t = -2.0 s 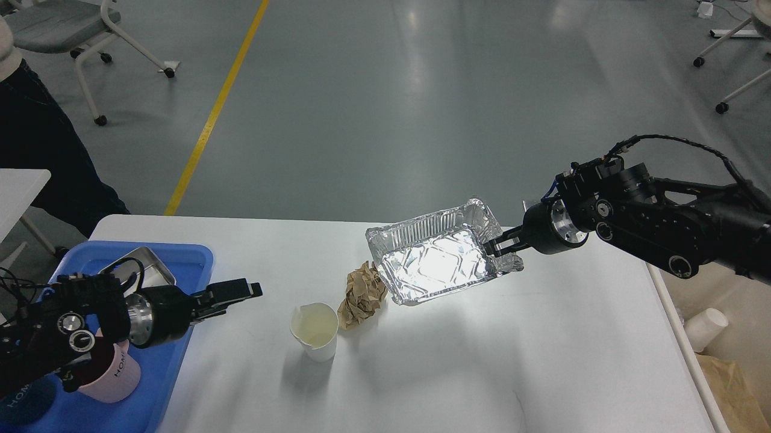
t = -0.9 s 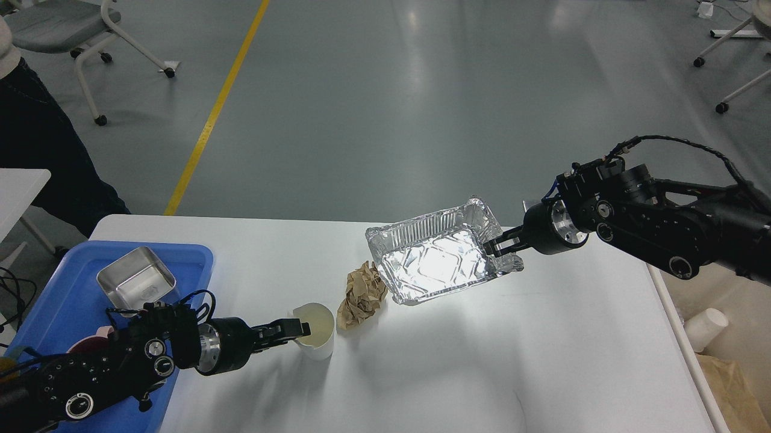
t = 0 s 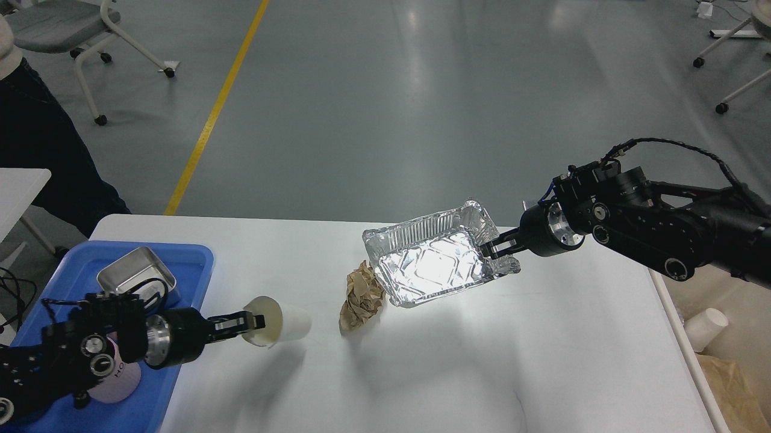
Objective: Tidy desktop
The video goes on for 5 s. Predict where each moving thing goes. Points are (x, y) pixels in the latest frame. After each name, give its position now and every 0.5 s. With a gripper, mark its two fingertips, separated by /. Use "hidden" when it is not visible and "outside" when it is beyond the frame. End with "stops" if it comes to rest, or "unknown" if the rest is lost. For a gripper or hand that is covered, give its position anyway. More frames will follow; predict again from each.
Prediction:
white paper cup: (276, 321) (170, 271) (216, 213) (336, 195) (410, 213) (422, 244) (428, 250) (434, 253) (430, 254) (434, 254) (438, 253)
robot's left gripper: (248, 311)/(246, 312) (152, 261)/(150, 262) (178, 209)/(176, 210) (324, 175)/(321, 175) (402, 200)/(397, 200) (414, 215)/(408, 214) (448, 202)/(408, 199) (378, 139)/(339, 144) (173, 160)/(131, 175) (129, 233)/(90, 254) (218, 241)/(185, 262)

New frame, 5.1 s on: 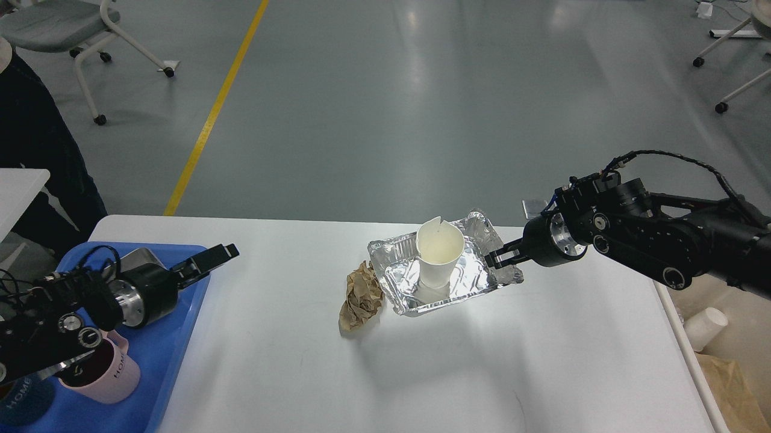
aluminum foil tray: (440, 265) (441, 261) (440, 256) (437, 252) stops
white paper cup: (438, 253) (439, 249) (444, 244) (441, 240) (441, 238) (442, 238) stops
crumpled brown paper: (361, 297) (362, 297) (364, 296) (367, 297) (366, 297) (353, 283) (234, 236) (172, 216) (120, 201) (134, 186) (290, 171)
robot's left gripper: (234, 244)/(201, 264) (316, 255)/(285, 271) (360, 289)/(325, 298) (379, 292)/(344, 299) (361, 304)/(361, 304) (367, 284)/(367, 284) (233, 247)/(233, 247) (209, 200)/(209, 201) (151, 198)/(150, 199) (125, 192)/(123, 193) (298, 179)/(295, 180)

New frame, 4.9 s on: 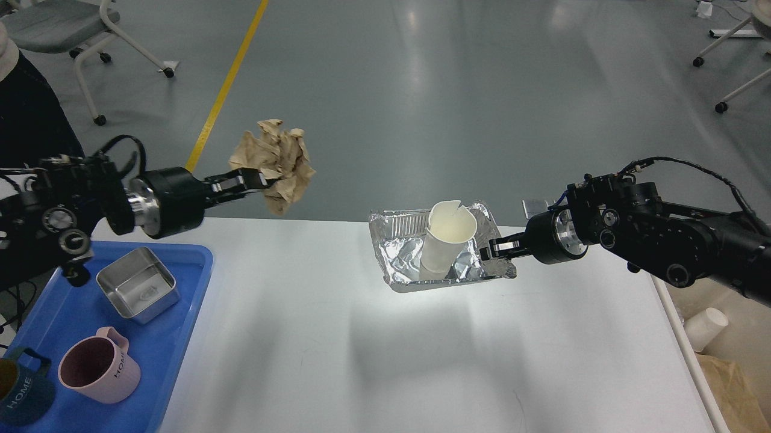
aluminum foil tray: (438, 248) (438, 248) (436, 246) (436, 243) (447, 233) (492, 215) (604, 207) (709, 219) (724, 306) (715, 343) (716, 346)
white paper cup: (448, 237) (446, 237) (444, 235) (453, 233) (470, 227) (516, 213) (639, 211) hidden (707, 310) (706, 325) (706, 336)
crumpled brown paper: (275, 165) (339, 191) (382, 212) (405, 228) (422, 225) (471, 205) (595, 192) (708, 204) (705, 277) (690, 307) (692, 312)
robot's left gripper: (267, 168)/(265, 169) (358, 195)/(355, 196) (395, 219)/(368, 224) (402, 221)/(365, 228) (342, 128)/(319, 161) (198, 90)/(224, 138) (119, 141)/(170, 175) (129, 173)/(179, 201) (126, 186)/(176, 214) stops
robot's right gripper: (477, 252)/(477, 252) (475, 253)/(475, 253) (473, 252)/(473, 252) (473, 247)/(473, 247) (483, 240)/(483, 240) (517, 229)/(517, 229) (631, 232)/(631, 232) (727, 273)/(727, 273) outside (704, 215)/(709, 258) (619, 131)/(583, 169)

